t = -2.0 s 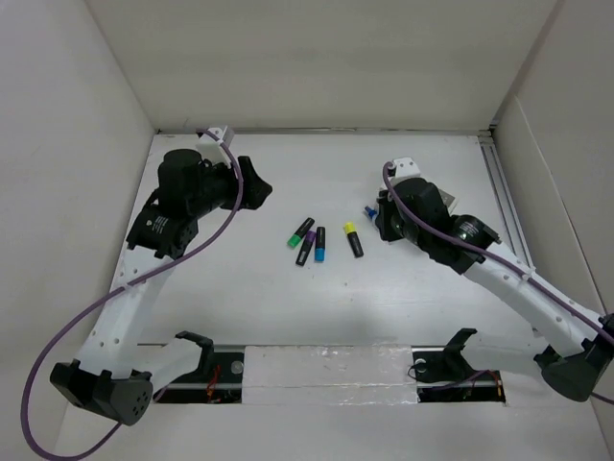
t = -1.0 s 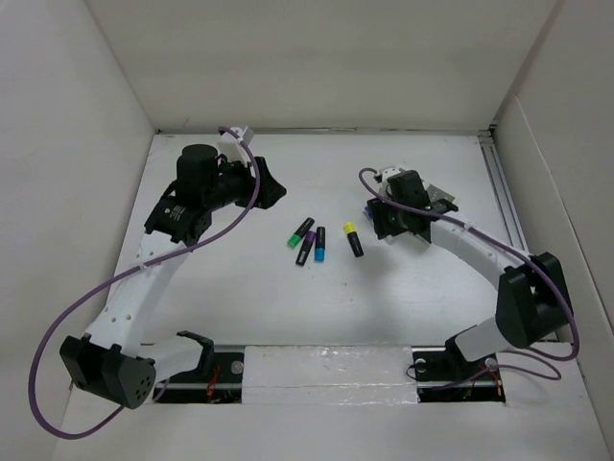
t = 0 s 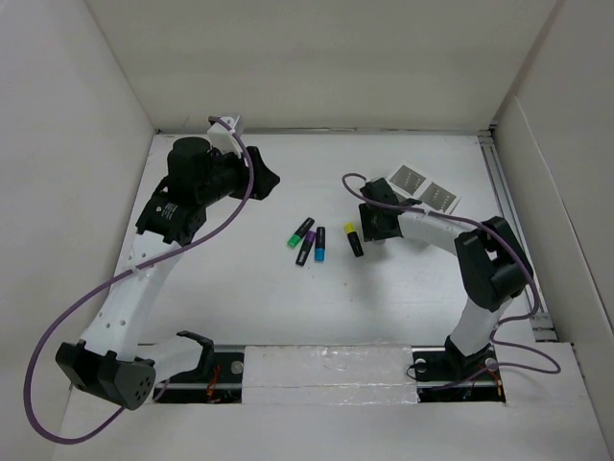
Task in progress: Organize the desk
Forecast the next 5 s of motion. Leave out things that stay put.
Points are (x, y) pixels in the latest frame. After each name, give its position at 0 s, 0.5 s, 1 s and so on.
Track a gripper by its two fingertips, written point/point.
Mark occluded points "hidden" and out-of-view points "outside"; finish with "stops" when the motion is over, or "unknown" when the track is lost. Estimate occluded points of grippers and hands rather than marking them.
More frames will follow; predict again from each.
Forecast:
clear spray bottle with blue cap: (375, 226) (366, 228) (365, 228) (378, 217) (400, 190) (416, 170) (410, 172) (409, 177) (409, 182) stops
robot's left gripper: (259, 173)/(278, 177) (262, 174)/(281, 178) (261, 170)/(280, 174) (263, 170)/(281, 174) (265, 182)/(282, 186) (266, 183)/(283, 187) (270, 177)/(287, 181) (276, 172)/(292, 175) (273, 170)/(289, 171) (277, 189)/(280, 189) (278, 200)/(282, 200)
robot's right gripper: (369, 236)/(383, 234) (359, 220)/(374, 217) (359, 215)/(364, 214) (364, 203)/(369, 202) (389, 168)/(395, 168) (414, 143)/(420, 144) (411, 147)/(416, 148) (412, 153)/(417, 154) (411, 154)/(424, 158) (377, 195)/(377, 195) (347, 233)/(366, 229)

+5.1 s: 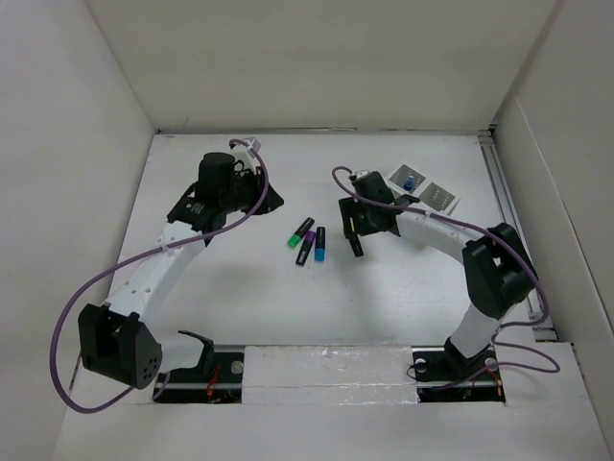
yellow-capped highlighter: (353, 239) (353, 239) (354, 230) (440, 174) (442, 183) (442, 194) hidden (434, 206) stops
blue-capped highlighter: (319, 244) (319, 244) (319, 244) (319, 244) (319, 244) (319, 244) (319, 244) (319, 244) (321, 243) (328, 240) (333, 243)
robot's left gripper: (279, 200)/(283, 200) (284, 193)/(289, 193) (283, 190)/(288, 191) (373, 229)/(378, 233) (302, 185)/(309, 186) (295, 196)/(304, 197) (293, 198)/(302, 200) (297, 200)/(306, 202) (293, 202)/(302, 204) (291, 192)/(301, 194) (290, 191)/(300, 193)
robot's right gripper: (345, 233)/(364, 229) (341, 234)/(357, 231) (347, 219)/(354, 218) (438, 154)/(445, 156) (443, 165)/(450, 168) (443, 176)/(450, 178) (422, 174)/(424, 174) (322, 232)/(336, 228) (316, 243)/(329, 239) (322, 241)/(330, 238) (342, 254)/(349, 252)

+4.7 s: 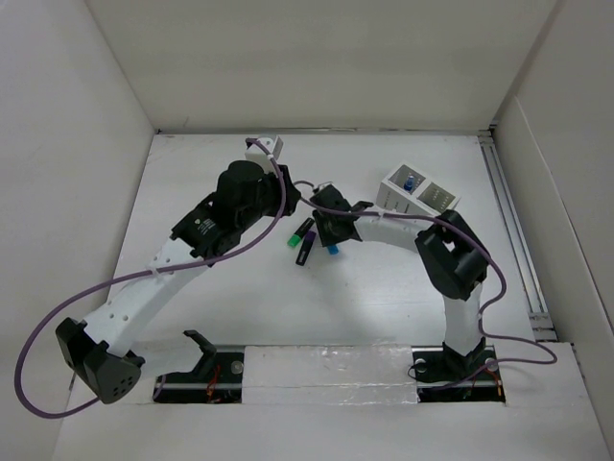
blue-capped highlighter: (327, 238) (338, 247) (342, 251) (352, 231) (398, 192) (435, 182) (440, 182) (441, 188) (436, 198) (433, 201) (438, 197)
robot's left gripper: (290, 191)/(299, 193) (292, 192)/(302, 194) (284, 190)/(294, 191) (285, 191)/(295, 193) (297, 191)/(307, 194) (301, 185)/(311, 187) (296, 187)/(306, 188) (292, 186)/(302, 186) (292, 186)/(303, 188) (291, 189)/(301, 191) (290, 192)/(300, 194)
robot's right gripper: (326, 241)/(332, 239) (339, 253)/(349, 250) (332, 246)/(343, 243) (333, 234)/(339, 233) (406, 171)/(413, 172) (437, 167)/(444, 169) (444, 168)/(450, 171) (445, 171)/(451, 174) (443, 178)/(450, 181) (433, 185)/(439, 187) (446, 176)/(452, 179)

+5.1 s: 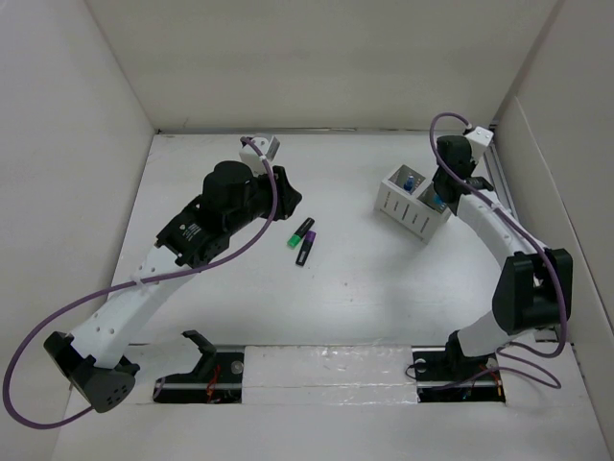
purple-capped highlighter: (306, 249) (306, 249) (306, 249) (306, 249) (306, 249) (306, 249) (308, 244) (318, 245) (331, 257) (335, 257) (372, 204)
robot's left gripper: (290, 192)/(300, 195) (292, 193)/(302, 196) (294, 194)/(304, 196) (300, 192)/(310, 195) (302, 191)/(312, 193) (296, 187)/(306, 189) (278, 175)/(289, 177) (276, 177)/(288, 179) (286, 181)/(297, 182) stops
robot's right gripper: (448, 174)/(454, 177) (442, 188)/(449, 191) (432, 174)/(451, 182) (399, 194)/(399, 194) (356, 214)/(358, 214) (306, 244)/(325, 238) (303, 247)/(320, 242) (312, 244)/(318, 242) (325, 262)/(342, 257) (330, 253)/(337, 251) (348, 211)/(355, 211)

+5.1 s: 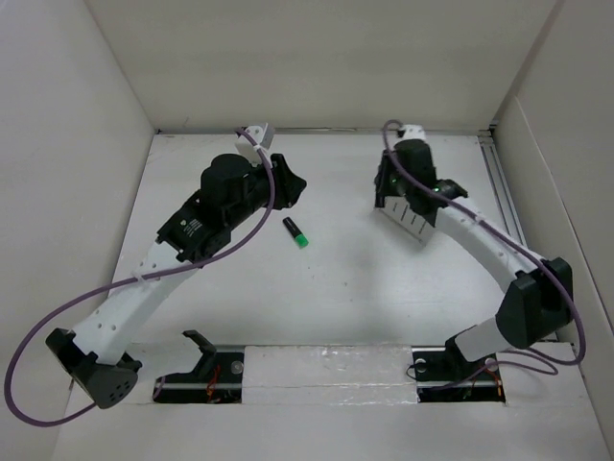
purple-capped highlighter: (381, 191) (411, 193) (435, 195) (435, 201) hidden (437, 202) (437, 202) (437, 202) (437, 202) hidden (439, 201)
green-capped highlighter: (296, 232) (296, 232) (296, 232) (296, 232) (296, 232) (296, 232) (296, 232) (293, 235) (323, 230) (377, 201) (427, 196)
robot's left gripper: (294, 179)/(305, 181) (295, 180)/(306, 181) (293, 179)/(305, 180) (293, 179)/(305, 180) (289, 177)/(300, 178) (259, 177)/(271, 177) (250, 183)/(263, 184) (242, 186)/(255, 186) (262, 182)/(275, 183) (298, 180)/(310, 182) (313, 178)/(325, 180)
robot's right gripper: (377, 180)/(385, 181) (440, 169)/(448, 171) (445, 183)/(453, 186) (439, 176)/(452, 181) (358, 197)/(358, 197) (298, 227)/(318, 219) (279, 233)/(295, 225) (283, 228)/(288, 226) (311, 238)/(316, 236) (378, 179)/(385, 180) (430, 179)/(437, 181)

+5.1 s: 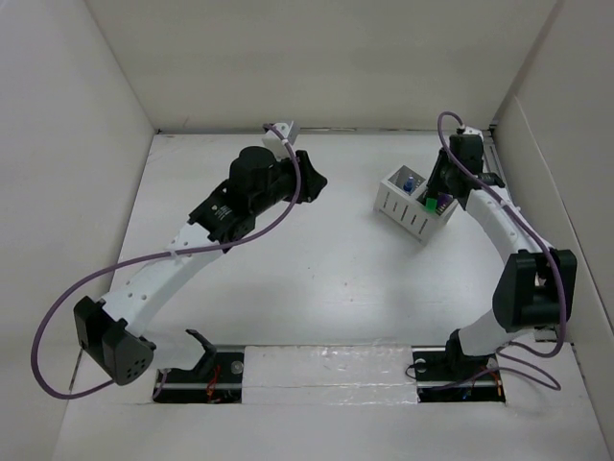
green-capped highlighter: (434, 195) (442, 192) (442, 194) (435, 201) (431, 208) (429, 212) stops
robot's left gripper: (314, 177)/(326, 179) (324, 170)/(336, 172) (320, 170)/(332, 172) (312, 169)/(324, 172) (312, 173)/(324, 176) (315, 176)/(327, 178) (319, 178)/(323, 178) (308, 183)/(324, 185) (291, 198)/(312, 197) (286, 210)/(307, 206) (293, 206)/(314, 203)
robot's right gripper: (431, 180)/(437, 182) (446, 173)/(452, 176) (438, 180)/(444, 182) (439, 182)/(445, 185) (438, 185)/(446, 189) (429, 196)/(435, 199) (416, 212)/(416, 212) (349, 271)/(357, 263) (333, 313)/(351, 293) (335, 340)/(349, 317) (323, 323)/(340, 300)

